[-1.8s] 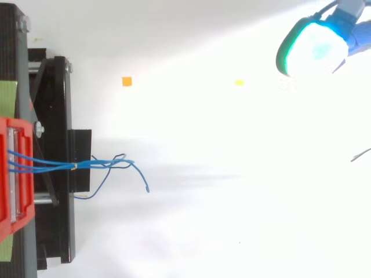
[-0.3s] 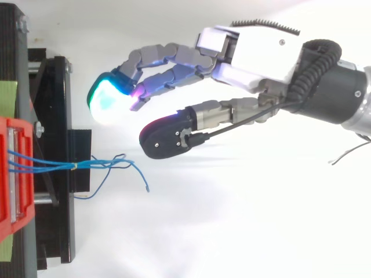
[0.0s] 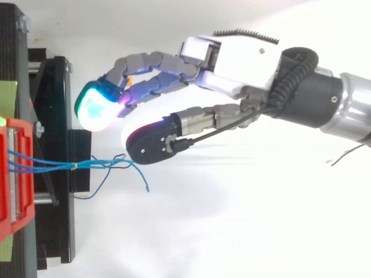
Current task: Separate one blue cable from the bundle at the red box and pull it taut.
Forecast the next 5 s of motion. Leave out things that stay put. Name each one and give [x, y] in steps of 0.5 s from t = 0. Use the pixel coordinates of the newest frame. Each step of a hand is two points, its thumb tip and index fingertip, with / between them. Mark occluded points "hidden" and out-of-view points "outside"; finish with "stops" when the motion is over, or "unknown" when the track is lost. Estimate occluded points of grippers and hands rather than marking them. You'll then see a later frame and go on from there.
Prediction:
blue cable: [84, 166] [84, 166] [84, 166] [85, 165] [85, 165] [85, 164] [85, 164] [86, 164] [87, 170] [90, 174] [92, 177]
blue cable bundle: [80, 167] [80, 167] [80, 167] [81, 167] [81, 167] [81, 166] [82, 166] [83, 166] [84, 168] [85, 171] [87, 174]
robot hand: [125, 146]/[92, 129] [115, 167]/[85, 156] [112, 188]/[75, 171] [110, 209]/[72, 187] [109, 207]/[72, 187] [105, 202]/[70, 187] [103, 199]/[69, 187] [101, 200]/[68, 188] [95, 196]/[67, 192] [92, 195]/[68, 196] [91, 198]/[72, 199]

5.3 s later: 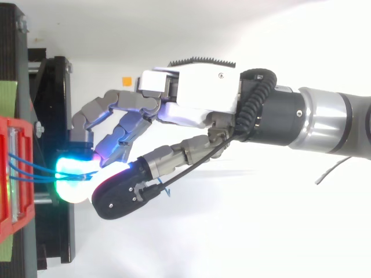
blue cable: [93, 178] [93, 178] [95, 180] [96, 179] [95, 181] [96, 182] [96, 181] [99, 186] [101, 189] [101, 190] [102, 191]
blue cable bundle: [89, 175] [89, 175] [92, 178] [93, 176] [93, 178] [95, 179] [96, 178] [97, 181] [99, 183] stops
robot hand: [91, 200]/[74, 201] [91, 200]/[79, 202] [98, 213]/[81, 204] [88, 191]/[80, 203] [90, 203]/[79, 203] [96, 213]/[83, 205] [89, 200]/[85, 204] [96, 214]/[86, 205] [108, 229]/[86, 207] [101, 220]/[86, 208] [94, 212]/[88, 209]

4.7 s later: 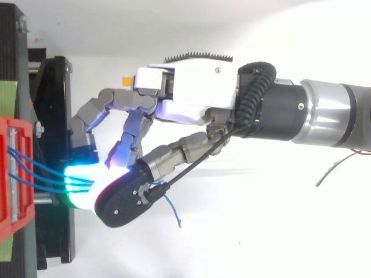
blue cable: [101, 190] [103, 192] [104, 194] [106, 196] [107, 196] [108, 196] [107, 196] [107, 195] [106, 196] [104, 198] [103, 200]
robot hand: [94, 210]/[86, 208] [95, 214]/[88, 210] [96, 217]/[91, 212] [97, 221]/[93, 214] [101, 228]/[94, 213] [103, 233]/[95, 213] [99, 226]/[91, 212] [94, 219]/[88, 212] [92, 217]/[86, 212] [94, 223]/[86, 213] [97, 230]/[88, 214]

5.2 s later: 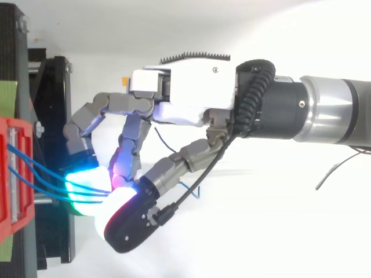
blue cable: [103, 201] [108, 199] [109, 199] [115, 205] [115, 207] [115, 209] [114, 214] [115, 219] [111, 220] [87, 226] [81, 228]
blue cable bundle: [103, 189] [105, 187] [105, 186] [107, 189] [107, 187] [107, 186] [107, 186] [107, 184] [107, 183] [112, 185] [115, 186]
robot hand: [101, 237]/[90, 214] [104, 236]/[90, 213] [91, 218]/[89, 214] [98, 232]/[90, 214] [98, 231]/[90, 215] [98, 231]/[89, 217] [100, 231]/[89, 219] [89, 209]/[89, 220] [86, 210]/[88, 218] [105, 223]/[101, 214] [119, 231]/[107, 212]

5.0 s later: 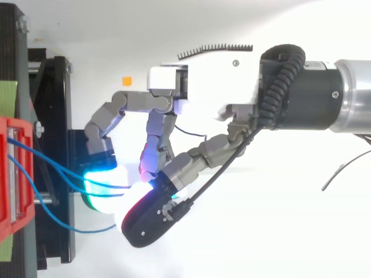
blue cable bundle: [115, 186] [113, 181] [113, 175] [113, 174] [113, 176] [113, 177] [116, 183] [116, 183] [116, 186] stops
robot hand: [119, 231]/[107, 212] [107, 211]/[108, 209] [111, 213]/[109, 203] [118, 217]/[108, 200] [108, 208]/[106, 202] [115, 218]/[108, 202] [131, 231]/[109, 202] [112, 212]/[108, 202] [118, 221]/[108, 202] [118, 221]/[108, 202] [114, 217]/[105, 203]

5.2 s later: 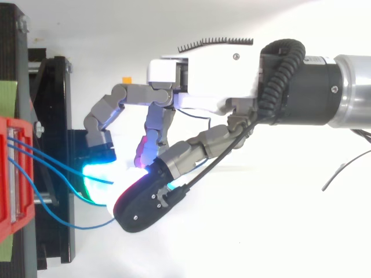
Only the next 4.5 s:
blue cable: [78, 224] [78, 224] [78, 224] [78, 224] [78, 224] [78, 224] [75, 226] [71, 229] stops
blue cable bundle: [117, 187] [116, 182] [115, 176] [115, 176] [114, 176] [114, 177] [115, 181] [115, 180] [115, 178] [115, 175]
robot hand: [112, 216]/[104, 204] [118, 222]/[99, 203] [123, 221]/[102, 199] [131, 228]/[103, 198] [122, 220]/[103, 198] [118, 216]/[104, 198] [129, 224]/[105, 199] [129, 222]/[106, 198] [116, 205]/[107, 197] [102, 188]/[108, 195]

